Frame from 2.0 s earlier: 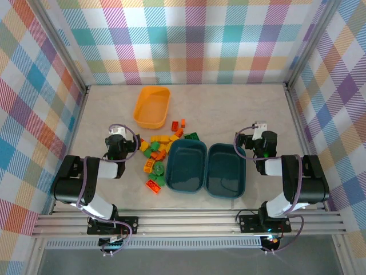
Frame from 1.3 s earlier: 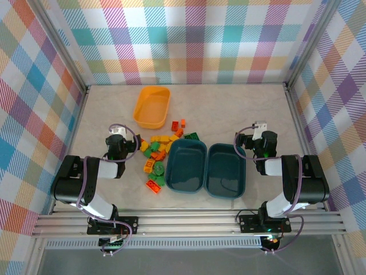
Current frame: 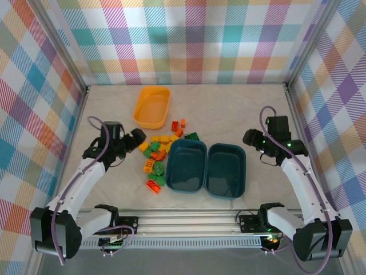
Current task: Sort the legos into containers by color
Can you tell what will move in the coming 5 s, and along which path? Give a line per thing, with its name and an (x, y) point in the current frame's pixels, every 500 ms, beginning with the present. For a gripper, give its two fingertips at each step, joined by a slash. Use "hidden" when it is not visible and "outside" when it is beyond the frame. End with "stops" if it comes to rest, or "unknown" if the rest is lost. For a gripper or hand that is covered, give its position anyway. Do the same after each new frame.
dark teal container: (186, 166) (186, 166) (188, 163) (194, 137) (196, 108) (190, 100) (188, 104) (186, 110) stops
dark teal container: (225, 171) (225, 171) (228, 166) (233, 144) (235, 121) (231, 112) (228, 109) (222, 109) (220, 113) (220, 114) (222, 114)
red lego brick: (174, 126) (174, 126) (174, 126) (174, 126) (174, 126) (174, 126) (172, 129) (167, 132) stops
small orange lego brick: (183, 123) (183, 123) (183, 123) hidden hidden (180, 124) (178, 128) (173, 134) stops
robot's left gripper: (130, 147)/(143, 136) (160, 168)/(175, 167) (168, 168)/(174, 169) (175, 153)/(176, 153) (181, 102)/(182, 102) (173, 100)/(174, 100) (172, 109)/(173, 109) (167, 114)/(175, 115) (151, 105)/(167, 103) (157, 119)/(172, 113) (170, 117)/(184, 110)
robot's right gripper: (248, 137)/(261, 144) (239, 167)/(250, 174) (243, 170)/(243, 171) (251, 155)/(251, 155) (251, 122)/(252, 122) (247, 116)/(247, 116) (244, 114)/(245, 114) (238, 111)/(238, 111) (232, 110)/(237, 112) (233, 111)/(241, 115) (235, 118)/(244, 123)

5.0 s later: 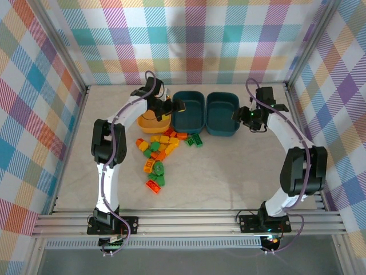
round green lego: (158, 168) (158, 168) (159, 168) (159, 169) (166, 171) (181, 166) (186, 172) hidden hidden hidden hidden
yellow lego brick: (149, 166) (149, 166) (150, 166) (150, 166) (154, 166) (166, 161) (174, 167) (174, 167) (172, 163) stops
robot's left gripper: (170, 117)/(184, 110) (140, 120)/(156, 110) (116, 187)/(129, 171) (114, 189)/(128, 173) (115, 184)/(129, 168) (119, 181)/(132, 165) (120, 180)/(134, 165) (122, 179)/(135, 163) (123, 178)/(136, 162) (130, 173)/(143, 159) (141, 172)/(156, 160)
robot's right gripper: (235, 118)/(244, 123) (187, 152)/(200, 150) (160, 174)/(174, 168) (151, 171)/(164, 166) (163, 169)/(169, 167) (175, 164)/(181, 161) (181, 175)/(192, 170) (184, 174)/(192, 169) (186, 170)/(193, 166) (201, 151)/(208, 149) (219, 117)/(226, 118)

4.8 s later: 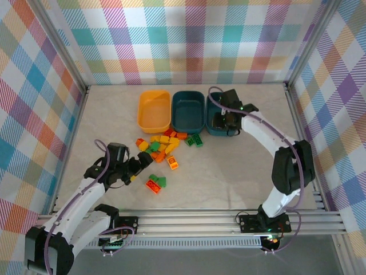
yellow lego brick: (172, 163) (172, 163) (172, 163) (173, 163) hidden (195, 115) (187, 112) stops
robot's left gripper: (137, 174)/(151, 161) (142, 172)/(156, 161) (134, 170)/(149, 158) (126, 174)/(140, 159) (126, 176)/(140, 161) (139, 184)/(149, 168) (143, 191)/(153, 176) (145, 187)/(155, 176) (148, 189)/(156, 180) (148, 192)/(155, 185) (144, 195)/(151, 189)
robot's right gripper: (216, 124)/(223, 124) (219, 116)/(229, 117) (198, 119)/(212, 117) (168, 165)/(182, 159) (173, 163)/(179, 160) (190, 124)/(196, 123) (186, 109)/(197, 108) (196, 116)/(210, 115) (204, 132)/(218, 132) stops

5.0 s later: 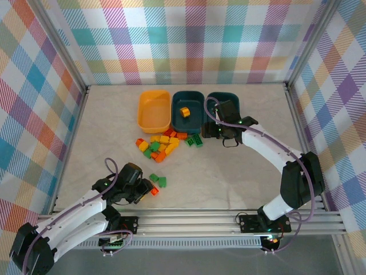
long red-orange lego brick: (152, 188) (152, 188) (151, 189) (151, 188) (153, 175) (151, 127) (158, 116) stops
robot's left gripper: (144, 195)/(151, 189) (147, 191)/(157, 183) (148, 192)/(157, 186) (147, 193)/(154, 189) (151, 178)/(157, 175) (149, 126)/(154, 122) (154, 108)/(162, 103) (142, 125)/(156, 115) (123, 175)/(137, 160) (124, 178)/(137, 162) (126, 178)/(138, 162)
robot's right gripper: (205, 131)/(219, 131) (205, 132)/(219, 132) (206, 135)/(220, 135) (206, 135)/(220, 135) (206, 135)/(220, 136) (208, 137)/(222, 137) (209, 145)/(223, 145) (181, 158)/(195, 154) (157, 190)/(170, 182) (157, 187)/(168, 180) (170, 179)/(175, 176)

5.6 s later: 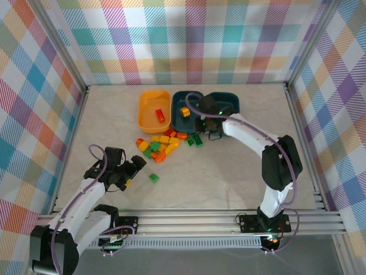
small green lego brick: (154, 178) (154, 178) (154, 178) (154, 178) hidden hidden hidden hidden (218, 113) stops
robot's left gripper: (131, 180)/(144, 165) (131, 186)/(143, 171) (130, 188)/(142, 172) (128, 190)/(137, 171) (128, 190)/(133, 171) (129, 190)/(135, 171) (129, 190)/(139, 172) (131, 189)/(150, 179) (153, 167)/(173, 164) (159, 155)/(173, 155) (156, 157)/(169, 159)
robot's right gripper: (198, 128)/(204, 127) (214, 112)/(224, 113) (196, 126)/(210, 125) (153, 179)/(164, 171) (146, 178)/(156, 170) (150, 184)/(159, 174) (155, 179)/(160, 175) (202, 118)/(208, 118) (214, 109)/(225, 111) (224, 138)/(236, 141) (226, 141)/(238, 145)

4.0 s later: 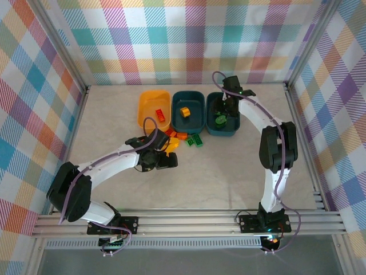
orange lego brick: hidden hidden hidden (166, 160) hidden hidden hidden hidden hidden (152, 122) (152, 122)
long yellow lego brick: (170, 148) hidden hidden hidden hidden hidden hidden (173, 150) (173, 150) (173, 150) (181, 153)
robot's left gripper: (153, 167)/(173, 164) (159, 155)/(173, 155) (156, 157)/(169, 159) (164, 161)/(177, 162) (165, 161)/(172, 162) (167, 158)/(171, 159) (161, 135)/(165, 135) (156, 117)/(159, 117) (147, 125)/(161, 120) (132, 154)/(148, 146) (135, 154)/(150, 145)
robot's right gripper: (214, 109)/(225, 111) (224, 139)/(236, 141) (226, 141)/(238, 145) (226, 140)/(238, 144) (225, 142)/(237, 145) (225, 141)/(237, 144) (215, 143)/(227, 146) (184, 148)/(197, 149) (172, 148)/(186, 149) (165, 147)/(179, 148) (177, 151)/(182, 151)

